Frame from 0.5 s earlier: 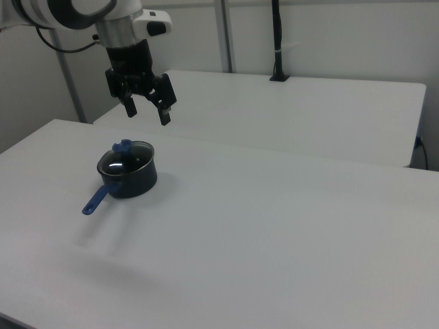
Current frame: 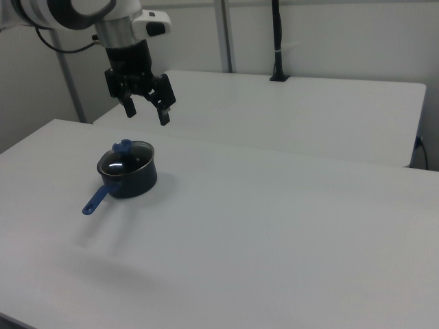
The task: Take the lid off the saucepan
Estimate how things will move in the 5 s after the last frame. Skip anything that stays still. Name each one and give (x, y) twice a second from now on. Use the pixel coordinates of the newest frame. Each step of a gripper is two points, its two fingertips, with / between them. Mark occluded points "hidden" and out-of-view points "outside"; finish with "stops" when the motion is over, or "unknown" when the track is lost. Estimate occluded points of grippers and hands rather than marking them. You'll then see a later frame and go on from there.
glass lid with blue knob: (126, 157) (126, 157) (126, 157) (126, 157) (126, 157) (126, 157) (126, 158) (126, 158) (128, 158) (143, 156) (157, 154)
gripper: (165, 123)/(134, 116) (165, 123)/(134, 116) (164, 130)/(135, 124) (142, 130)/(122, 120) (136, 150)/(121, 138) (131, 155)/(118, 142) (131, 155)/(122, 144) (127, 155)/(120, 146) (127, 155)/(121, 147) (135, 142)/(128, 134) (159, 146)/(149, 140)

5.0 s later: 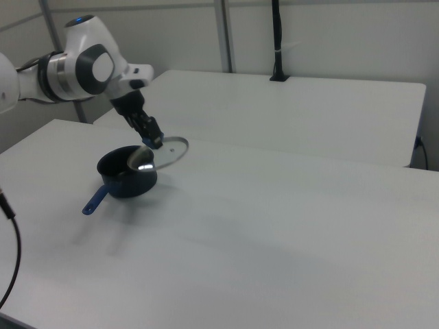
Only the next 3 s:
glass lid with blue knob: (158, 154) (171, 202) (185, 249) (186, 254) stops
gripper: (160, 147)/(149, 141) (189, 203)/(171, 197) (194, 246)/(175, 239) (192, 244)/(165, 234) (167, 145)/(141, 132) (137, 127)/(113, 116) (156, 129)/(128, 122)

